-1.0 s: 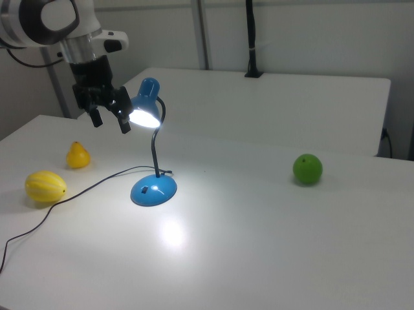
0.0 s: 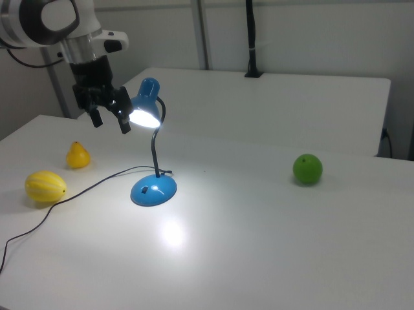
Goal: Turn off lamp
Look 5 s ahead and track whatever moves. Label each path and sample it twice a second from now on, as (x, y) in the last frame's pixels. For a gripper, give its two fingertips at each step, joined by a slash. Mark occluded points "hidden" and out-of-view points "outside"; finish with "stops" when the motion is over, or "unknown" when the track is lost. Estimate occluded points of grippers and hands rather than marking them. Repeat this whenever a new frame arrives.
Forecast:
gripper: (126, 132)/(101, 126) (125, 133)/(104, 128) (116, 134)/(115, 134) (116, 136)/(116, 136) (116, 155)/(116, 155) (119, 178)/(119, 178) (131, 184)/(131, 183) (133, 190)/(133, 190) (138, 188)/(138, 187) (141, 188)/(141, 188) (145, 190)/(145, 189)

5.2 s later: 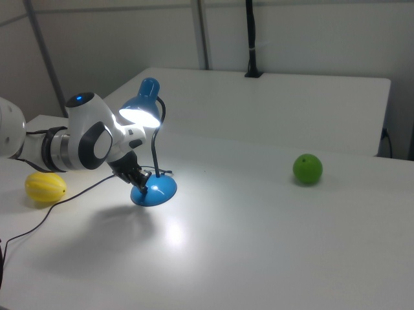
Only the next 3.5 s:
gripper: (145, 191)/(145, 191) (145, 192)/(145, 192) (143, 199)/(143, 199) (139, 201)/(138, 201) (125, 176)/(125, 176) (111, 145)/(111, 145) (126, 141)/(117, 140) (131, 133)/(107, 129)

